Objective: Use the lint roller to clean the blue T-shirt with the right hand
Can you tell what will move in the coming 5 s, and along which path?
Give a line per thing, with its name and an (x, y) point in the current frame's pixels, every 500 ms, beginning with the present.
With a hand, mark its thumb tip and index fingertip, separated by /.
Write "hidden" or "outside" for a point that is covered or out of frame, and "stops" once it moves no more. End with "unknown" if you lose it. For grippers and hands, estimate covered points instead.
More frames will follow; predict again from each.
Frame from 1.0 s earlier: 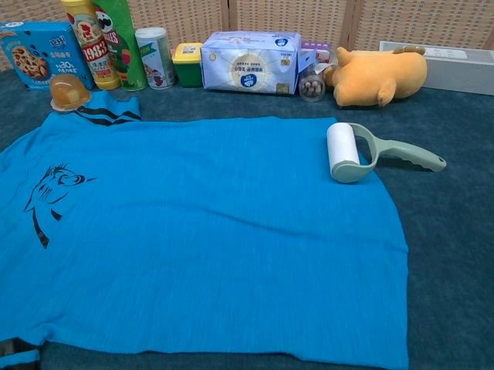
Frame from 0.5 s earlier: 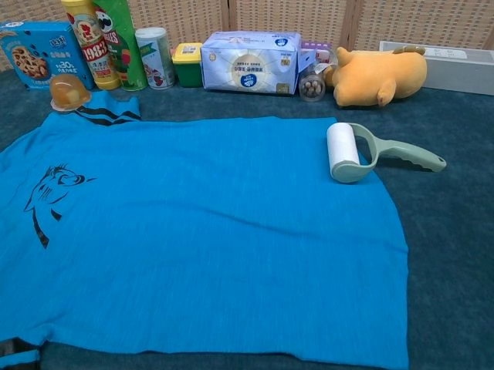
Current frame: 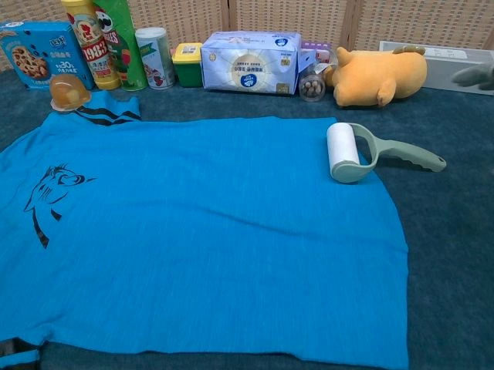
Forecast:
green lint roller with white roll: (374, 153) (374, 153) (374, 153) (376, 151) (382, 146) (391, 135) (392, 120) (378, 118) (364, 133) (363, 141) (358, 150)
five-fingered robot hand: (492, 139)/(452, 79) (440, 184)/(409, 118) (411, 189)/(387, 133) (397, 175)/(382, 144) (399, 155)/(387, 156) (411, 142)/(396, 155) (412, 124)/(398, 144) (397, 118)/(387, 142) (383, 128)/(378, 151) (383, 133)/(383, 156) (378, 138)/(382, 159)

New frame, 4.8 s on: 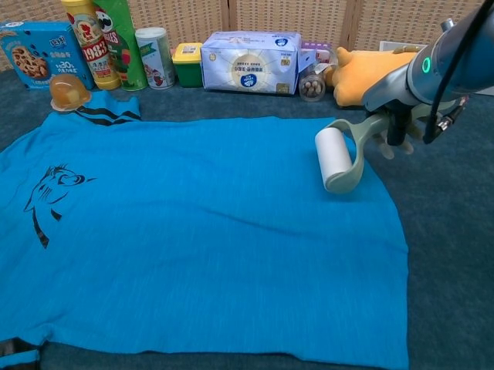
green lint roller with white roll: (364, 145) (349, 156) (336, 163) (311, 173) (290, 178) (302, 173) (352, 161) (359, 156) (316, 163) hidden hidden
five-fingered robot hand: (384, 134)/(387, 156) (370, 145)/(375, 165) (356, 151)/(364, 172) (332, 158)/(344, 180) (312, 162)/(325, 182) (328, 154)/(337, 174) (379, 140)/(386, 160) (384, 139)/(392, 158) (325, 156)/(335, 175) (282, 168)/(293, 188) (319, 163)/(329, 182)

